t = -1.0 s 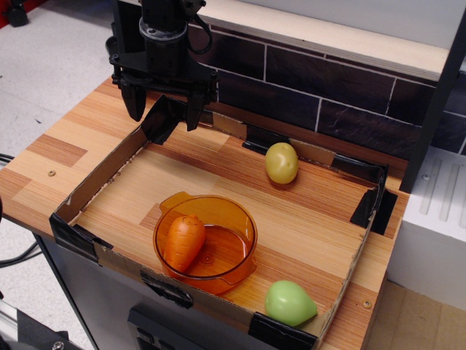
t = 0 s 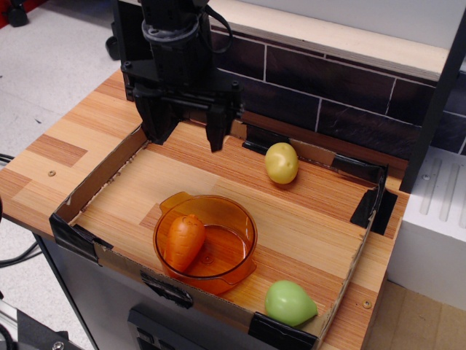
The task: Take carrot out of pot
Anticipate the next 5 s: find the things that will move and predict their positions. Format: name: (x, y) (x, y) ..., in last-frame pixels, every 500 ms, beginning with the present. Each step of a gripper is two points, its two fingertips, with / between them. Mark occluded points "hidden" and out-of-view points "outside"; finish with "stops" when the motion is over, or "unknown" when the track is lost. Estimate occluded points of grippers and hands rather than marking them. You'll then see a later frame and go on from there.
orange toy carrot: (184, 242) (184, 242) (184, 242) (184, 242) (191, 247) (192, 249) (189, 245) (218, 192) (299, 190) (290, 213) (284, 217)
black robot gripper: (157, 142)/(216, 152) (160, 178)/(220, 197) (170, 214)/(229, 238) (173, 220)/(231, 244) (173, 238)/(229, 261) (173, 248)/(221, 269) (170, 246)/(216, 264) (197, 195)/(247, 206) (275, 195)/(325, 203) (267, 216)/(313, 227) (259, 219)/(319, 234)

